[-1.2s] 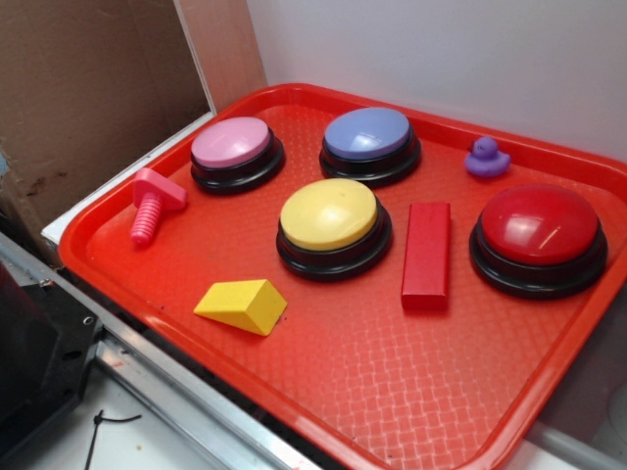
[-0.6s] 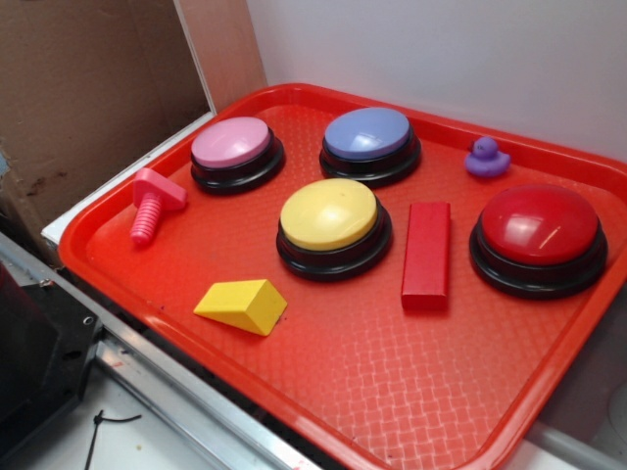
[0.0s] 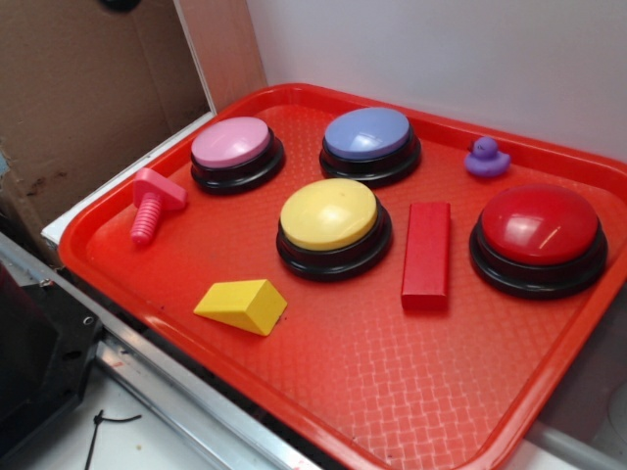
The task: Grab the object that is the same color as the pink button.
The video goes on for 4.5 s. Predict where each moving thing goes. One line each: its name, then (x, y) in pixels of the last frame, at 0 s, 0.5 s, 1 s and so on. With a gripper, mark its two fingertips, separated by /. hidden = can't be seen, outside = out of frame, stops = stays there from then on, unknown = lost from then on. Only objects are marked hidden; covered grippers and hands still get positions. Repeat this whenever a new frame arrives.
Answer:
pink toy bolt: (155, 203) (155, 203) (155, 203) (155, 203) (159, 201) (167, 198) (163, 173) (145, 99) hidden hidden
black robot gripper: outside (59, 126)/(98, 83) (94, 173)/(130, 130) (108, 198)/(140, 154) (119, 212)/(148, 170) (134, 222)/(159, 185) (132, 201)/(153, 167) (122, 141)/(138, 106) outside outside

